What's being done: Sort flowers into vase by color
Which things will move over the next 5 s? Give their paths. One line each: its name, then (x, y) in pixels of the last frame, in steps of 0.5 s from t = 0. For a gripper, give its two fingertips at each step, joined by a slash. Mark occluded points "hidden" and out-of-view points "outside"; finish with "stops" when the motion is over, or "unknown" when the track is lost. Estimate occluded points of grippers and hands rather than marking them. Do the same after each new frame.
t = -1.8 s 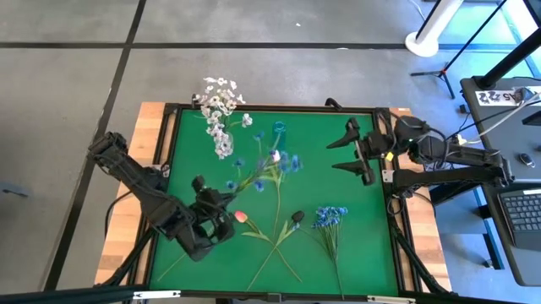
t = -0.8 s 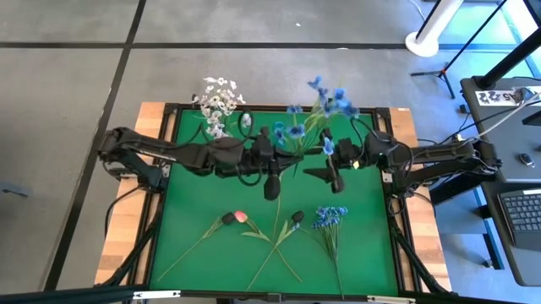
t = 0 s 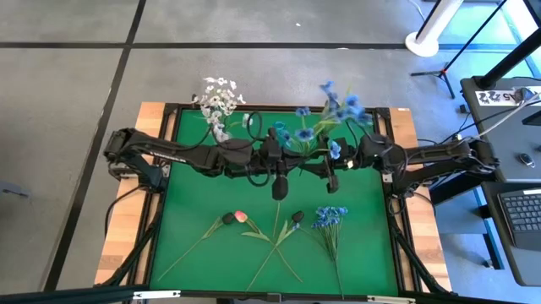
blue flower bunch: (321, 128) (323, 129) (326, 120) (320, 101) (309, 90) (298, 87) (291, 86) (286, 93) (283, 102) stops
robot's left gripper: (308, 158)/(308, 158) (307, 158)/(307, 158) (298, 149)/(300, 153) (259, 159)/(263, 166) (244, 177)/(245, 179) (229, 180)/(229, 181) stops
robot's right gripper: (298, 165)/(296, 157) (297, 165)/(296, 161) (298, 154)/(298, 154) (301, 132)/(301, 132) (285, 126)/(285, 126) (282, 113)/(282, 112) (276, 111)/(277, 110) (277, 115)/(278, 113) (279, 121)/(284, 112) (303, 133)/(308, 121) (324, 190)/(326, 179)

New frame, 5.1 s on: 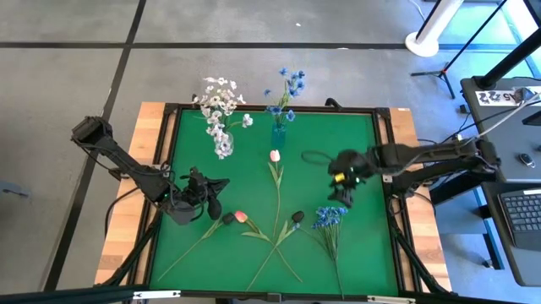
dense blue flower bunch: (330, 239) (330, 239) (330, 239) (330, 238) (325, 225) (320, 200) (319, 156) (306, 138) (294, 116) (289, 106) (282, 107)
robot's right gripper: (328, 201)/(330, 190) (342, 234)/(346, 222) (334, 248)/(342, 238) (330, 243)/(339, 233) (335, 232)/(335, 231) (325, 197)/(325, 197) (316, 159)/(316, 159) (306, 131)/(306, 131) (291, 109)/(291, 109) (291, 95)/(291, 95) (283, 101)/(283, 101)

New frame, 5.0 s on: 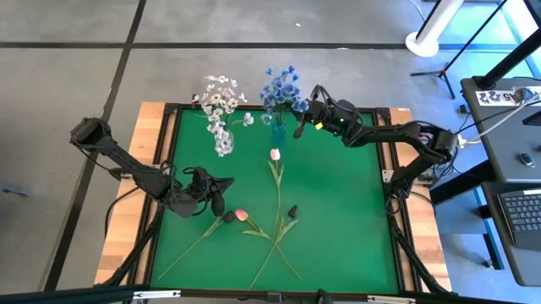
black tulip: (201, 240) (201, 240) (201, 240) (201, 240) (201, 240) (201, 240) (201, 240) (201, 240) (201, 239) (203, 229) (229, 203)
robot's left gripper: (234, 180)/(234, 180) (234, 180)/(234, 180) (234, 180)/(234, 180) (234, 180)/(234, 180) (235, 184)/(235, 184) (235, 203)/(235, 203) (214, 218)/(214, 218) (204, 234)/(207, 238) (198, 236)/(202, 239) (197, 223)/(197, 223) (243, 201)/(243, 201)
robot's right gripper: (283, 101)/(283, 101) (282, 106)/(282, 106) (283, 112)/(283, 111) (287, 113)/(290, 107) (296, 115)/(303, 102) (314, 120)/(321, 107) (315, 124)/(322, 112) (315, 124)/(322, 112) (315, 124)/(322, 111) (315, 124)/(322, 111) (312, 133)/(313, 119)

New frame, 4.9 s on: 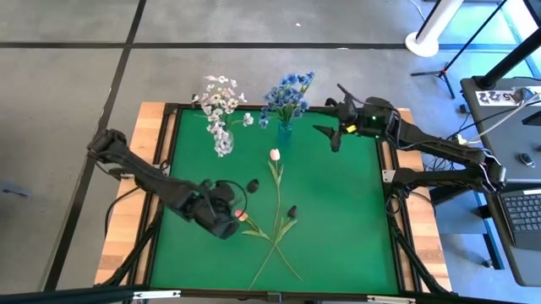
black tulip: (225, 208) (245, 186) (265, 165) (276, 152) (276, 152) (280, 148) (290, 138) (299, 128) (310, 119) (319, 111) (317, 110)
robot's left gripper: (232, 207)/(232, 207) (271, 176)/(271, 176) (280, 156)/(280, 156) (281, 154)/(281, 154) (281, 155)/(281, 155) (284, 158)/(284, 158) (285, 158)/(285, 158) (276, 155)/(277, 157) (256, 163)/(258, 167) (248, 182)/(248, 183) (247, 182)/(247, 182)
robot's right gripper: (313, 126)/(317, 113) (302, 166)/(297, 150) (286, 172)/(282, 158) (283, 167)/(282, 163) (283, 167)/(282, 163) (281, 165)/(280, 160) (278, 164)/(278, 163) (289, 149)/(289, 149) (305, 129)/(305, 129) (315, 125)/(315, 125) (306, 118)/(306, 118)

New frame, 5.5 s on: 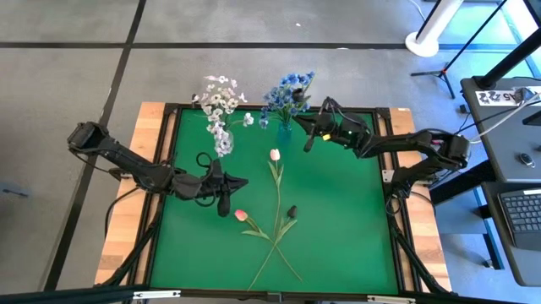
black tulip: (297, 111) (294, 113) (292, 115) (289, 117) (287, 116) (280, 111) (277, 115) (281, 117) (285, 118) (289, 119) (290, 120)
robot's right gripper: (292, 116)/(292, 116) (290, 118)/(290, 118) (290, 118)/(290, 118) (290, 120)/(290, 120) (288, 118)/(288, 118) (284, 114)/(284, 114) (282, 120)/(282, 120) (283, 121)/(284, 119) (290, 125)/(294, 116) (296, 128)/(301, 118) (309, 128)/(314, 118)

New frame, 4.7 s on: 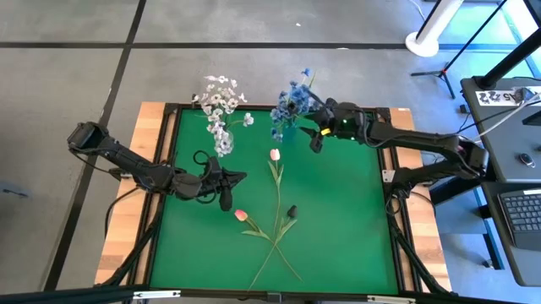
robot's left gripper: (246, 175)/(246, 175) (247, 179)/(247, 179) (244, 195)/(244, 195) (246, 211)/(246, 211) (258, 242)/(258, 242) (263, 255)/(265, 261) (267, 246)/(271, 255) (266, 250)/(270, 258) (264, 249)/(265, 250) (262, 248)/(262, 248) (247, 232)/(247, 232)
robot's right gripper: (300, 127)/(304, 117) (313, 137)/(317, 127) (312, 177)/(312, 164) (308, 208)/(307, 195) (305, 208)/(306, 196) (303, 203)/(305, 191) (301, 202)/(304, 190) (302, 201)/(305, 189) (301, 201)/(305, 189) (302, 203)/(305, 191) (319, 196)/(318, 180)

